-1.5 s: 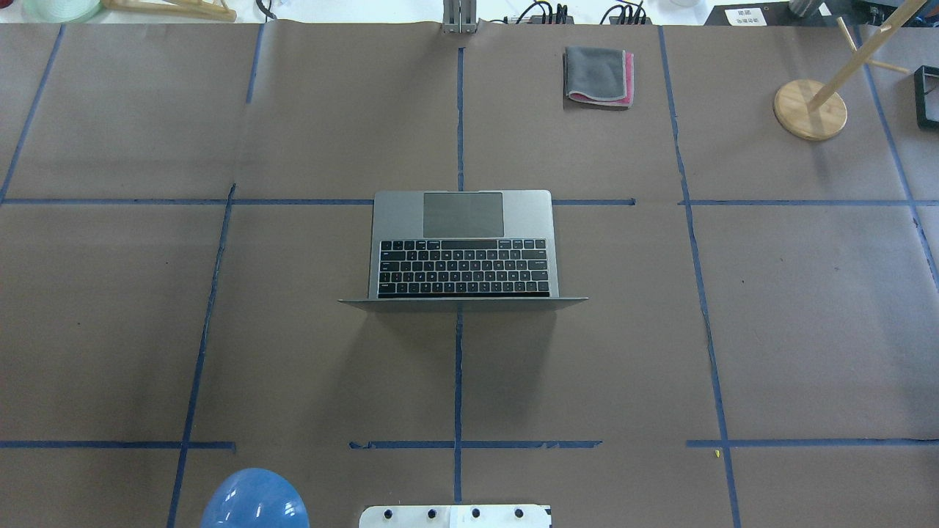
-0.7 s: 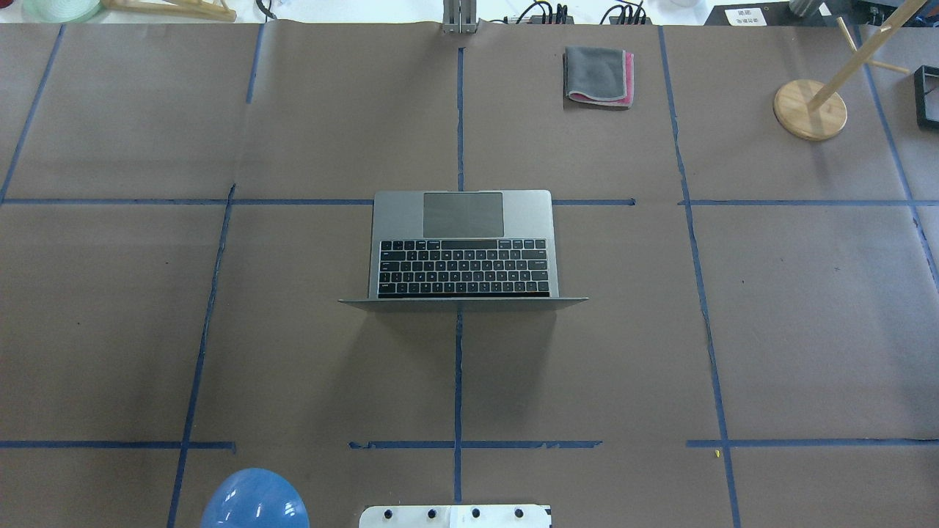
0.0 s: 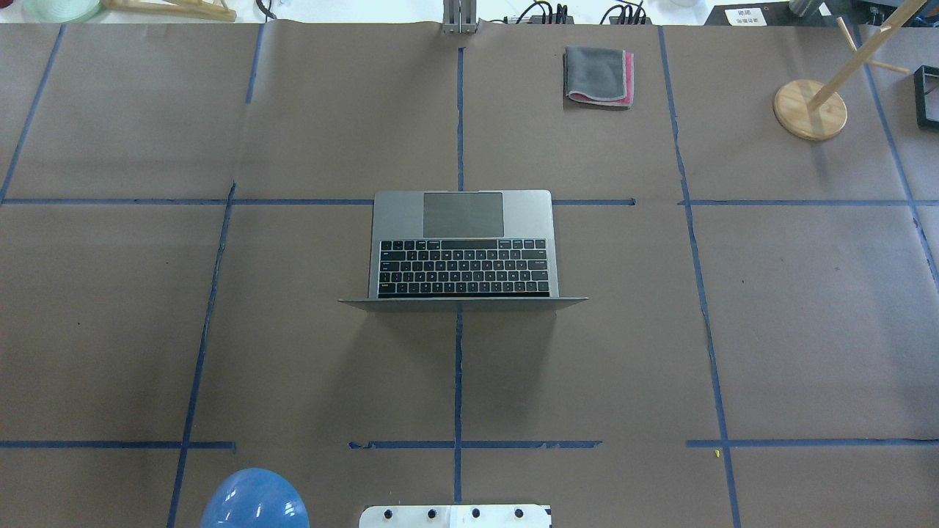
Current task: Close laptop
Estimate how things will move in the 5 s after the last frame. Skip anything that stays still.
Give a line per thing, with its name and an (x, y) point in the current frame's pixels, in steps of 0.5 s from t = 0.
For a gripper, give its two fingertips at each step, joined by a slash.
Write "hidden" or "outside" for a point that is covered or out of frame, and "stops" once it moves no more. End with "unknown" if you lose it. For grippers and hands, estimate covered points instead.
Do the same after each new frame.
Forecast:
robot's left gripper: outside outside outside outside outside (71, 198)/(143, 176) (209, 251)/(278, 222) (322, 318)/(337, 313) (366, 358)/(367, 357) (400, 370)/(401, 370) (404, 367)/(405, 367)
robot's right gripper: outside outside outside outside outside outside (846, 197)/(881, 208) (731, 283)/(732, 283) (606, 360)/(606, 360) (541, 383)/(541, 383) (541, 350)/(541, 350)

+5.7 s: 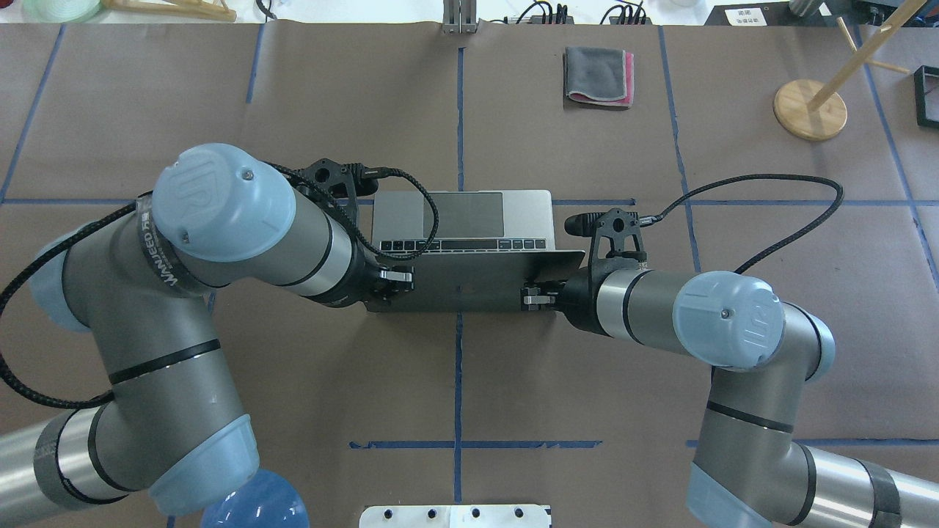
robot's left gripper: (387, 300)/(388, 300) (393, 249)/(394, 249) (388, 226)/(389, 225) (393, 209)/(393, 209) (399, 203)/(400, 203) (396, 206)/(397, 206) (396, 209)/(396, 209) (393, 210)/(394, 210) (349, 187)/(372, 182) (187, 148)/(240, 142) outside/(52, 143)
robot's right gripper: (527, 290)/(527, 290) (542, 254)/(542, 254) (525, 227)/(525, 227) (519, 212)/(519, 212) (528, 194)/(528, 194) (542, 173)/(542, 173) (549, 164)/(549, 164) (554, 157)/(554, 157) (575, 146)/(590, 149) (668, 143)/(718, 142) (855, 179)/(909, 162)

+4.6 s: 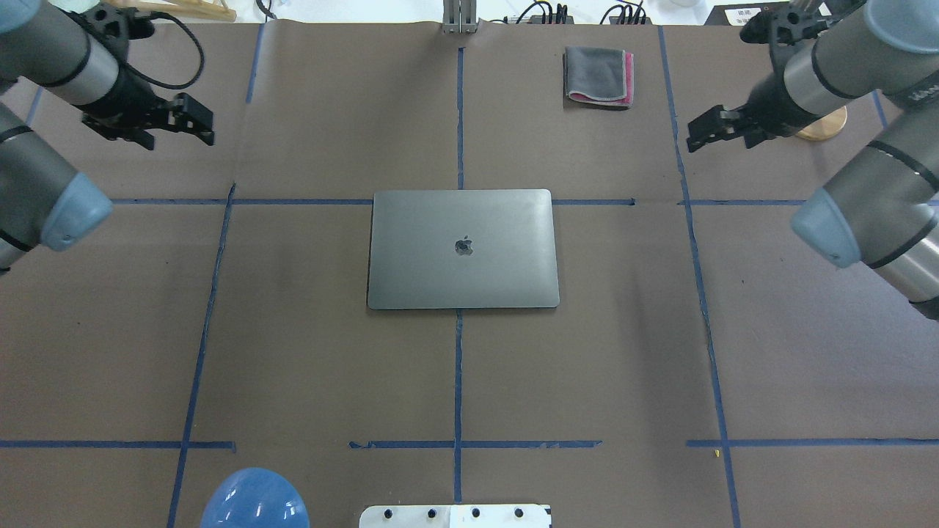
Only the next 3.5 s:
robot's left gripper: (159, 145)/(214, 141) outside/(18, 143) outside outside outside stops
robot's right gripper: (690, 147)/(742, 144) (885, 185)/outside outside outside outside outside outside outside

